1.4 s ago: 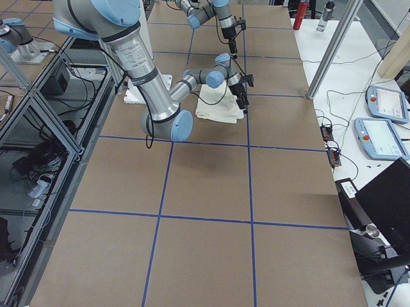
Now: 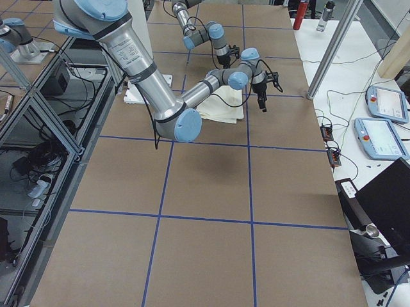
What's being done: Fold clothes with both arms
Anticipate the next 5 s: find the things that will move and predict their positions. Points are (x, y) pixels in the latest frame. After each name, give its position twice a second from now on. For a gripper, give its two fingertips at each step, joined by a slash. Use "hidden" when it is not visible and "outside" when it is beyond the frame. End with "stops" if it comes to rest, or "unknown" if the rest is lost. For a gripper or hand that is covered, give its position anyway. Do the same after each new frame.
robot's left gripper: (230, 74)/(229, 82) (229, 76)/(228, 84) (235, 77)/(235, 86) (247, 75)/(248, 83) (233, 62)/(232, 67) (215, 71)/(213, 75) (215, 78)/(213, 80) (215, 79)/(212, 80) (213, 80)/(211, 81) (209, 82)/(206, 83) (207, 82)/(206, 82)

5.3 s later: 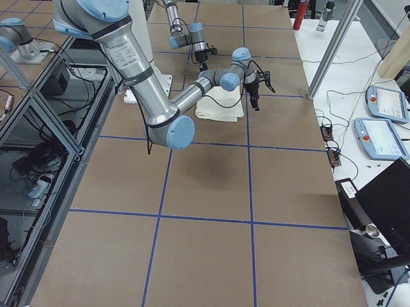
robot's left gripper: (206, 82)/(206, 82) (205, 74)/(203, 74) (204, 77)/(201, 77) (205, 81)/(203, 82) (206, 82)/(204, 84) (207, 79)/(205, 80) (211, 62)/(210, 65) (221, 43)/(219, 48) (231, 25)/(227, 31) (234, 0)/(228, 7) outside
robot's right gripper: (257, 99)/(257, 110) (257, 99)/(257, 110) (257, 99)/(257, 110) (257, 99)/(257, 110) (257, 99)/(258, 110) (256, 98)/(257, 110) (255, 99)/(255, 110) (253, 111)/(256, 123) (250, 145)/(256, 162) (224, 188)/(230, 209) (211, 194)/(213, 217)

